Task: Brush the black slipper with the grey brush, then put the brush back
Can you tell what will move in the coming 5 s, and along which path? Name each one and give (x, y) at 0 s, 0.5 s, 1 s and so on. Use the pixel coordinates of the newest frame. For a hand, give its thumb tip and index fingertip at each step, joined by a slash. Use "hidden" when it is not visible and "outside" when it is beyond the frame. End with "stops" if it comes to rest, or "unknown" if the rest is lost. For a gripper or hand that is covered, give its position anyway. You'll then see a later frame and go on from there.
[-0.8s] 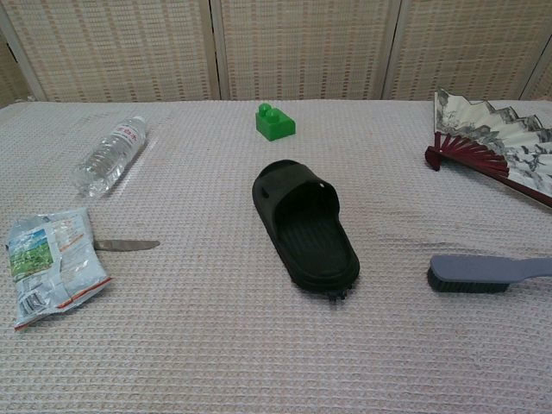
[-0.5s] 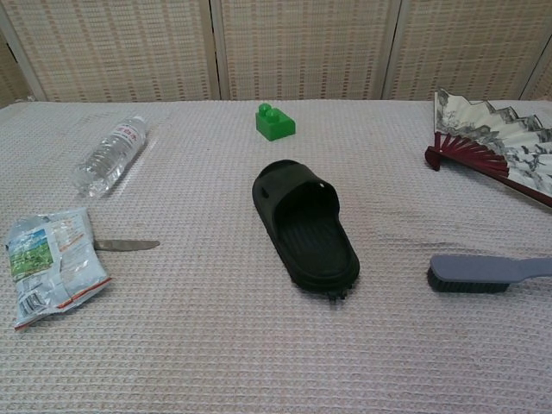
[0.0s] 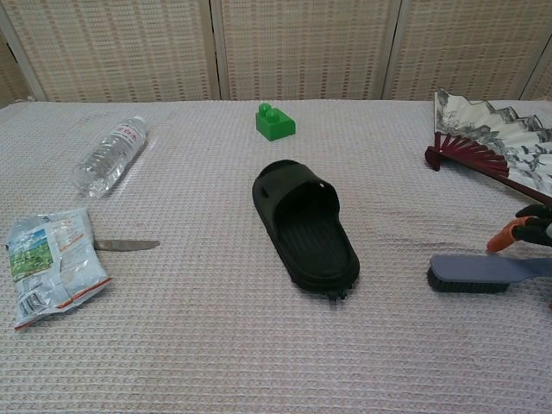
grey brush: (500, 272) (500, 272) (500, 273) (499, 275) (505, 254) (493, 206) (422, 159) (361, 158) (348, 166) (345, 167) (336, 162)
robot hand with orange fingertips: (549, 305)/(489, 250) (533, 296)/(492, 254) (518, 290)/(495, 259) (515, 291)/(493, 260) (520, 272)/(502, 241) (499, 223)/(485, 192) (421, 173)/(409, 146) (362, 171)/(351, 149) (349, 179)/(337, 159) (346, 179)/(333, 159) (338, 175)/(325, 153)

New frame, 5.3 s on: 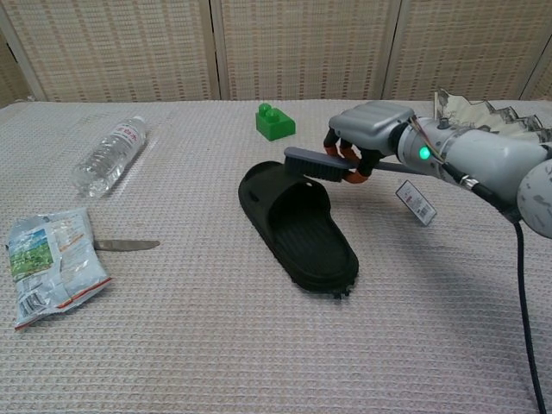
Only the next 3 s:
grey brush: (344, 166) (336, 159) (324, 165) (383, 180) (447, 199) (480, 237) (485, 243)
robot hand with orange fingertips: (346, 178)/(333, 157) (337, 171)/(325, 151) (327, 177)/(313, 157) (387, 195)/(370, 173) (455, 213)/(435, 189) (493, 249)/(454, 224) (516, 187)/(485, 177)

